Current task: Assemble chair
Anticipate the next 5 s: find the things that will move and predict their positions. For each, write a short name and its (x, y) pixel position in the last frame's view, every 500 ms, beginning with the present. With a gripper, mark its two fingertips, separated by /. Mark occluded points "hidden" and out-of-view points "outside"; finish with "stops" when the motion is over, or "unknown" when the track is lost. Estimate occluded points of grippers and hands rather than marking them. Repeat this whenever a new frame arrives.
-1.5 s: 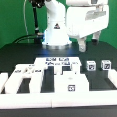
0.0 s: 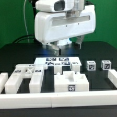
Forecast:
white chair seat: (71, 82) (71, 82) (71, 82) (71, 82) (71, 82) (73, 82) (79, 82) (79, 82) (99, 83) (101, 85) (103, 86)
gripper: (60, 54)/(76, 50) (44, 67)/(62, 63) (43, 69)/(63, 66) (48, 74)/(69, 72) (52, 78)/(73, 77) (55, 81)/(70, 80) (62, 81)/(63, 81) (62, 81)/(63, 81) (81, 83)/(82, 83) (85, 87)/(87, 87) (84, 87)/(89, 87)

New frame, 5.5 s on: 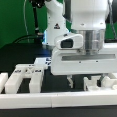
gripper: (76, 88)/(97, 86) (75, 88)/(98, 86) (78, 72)/(101, 71) (81, 67)/(104, 66) (88, 60)/(109, 59) (78, 63)/(98, 62) (68, 59)/(87, 58) (69, 62)/(87, 61) (67, 64)/(85, 63) (67, 65)/(84, 64) (68, 67)/(85, 66)

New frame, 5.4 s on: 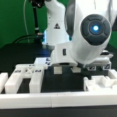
white chair leg: (76, 66) (78, 57) (81, 53) (91, 50) (99, 50) (101, 53) (106, 56) (112, 59) (116, 63) (116, 69) (116, 73)
gripper: (73, 67)/(80, 66) (73, 66)/(80, 66) (77, 50)/(85, 50) (90, 49)/(99, 48) (93, 47)/(102, 47) (98, 46)/(108, 45) (102, 50)/(111, 50) (111, 49)/outside (113, 55)/outside (114, 61)/outside (116, 65)/outside

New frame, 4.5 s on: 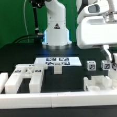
white chair leg: (116, 69) (116, 73) (116, 74) (116, 76) (116, 76) (116, 76) (116, 76) (116, 76) (116, 75) (116, 75) (115, 75)
gripper: (114, 61)/outside (116, 65)/outside (116, 68)/outside (116, 68)/outside (110, 69)/outside (113, 65)/outside (111, 71)/outside (113, 71)/outside (114, 70)/outside (114, 70)/outside (115, 70)/outside

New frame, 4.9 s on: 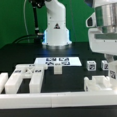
gripper: (115, 70)/outside (112, 69)/outside (106, 72)/outside (111, 70)/outside (115, 70)/outside (115, 70)/outside (115, 70)/outside (108, 72)/outside (111, 72)/outside (115, 72)/outside (116, 71)/outside

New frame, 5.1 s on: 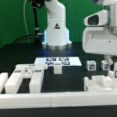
gripper: (115, 71)/outside (115, 71)/outside (112, 72)/outside (109, 74)/outside (112, 75)/outside (114, 73)/outside (116, 72)/outside (111, 71)/outside (108, 71)/outside (111, 76)/outside (116, 76)/outside

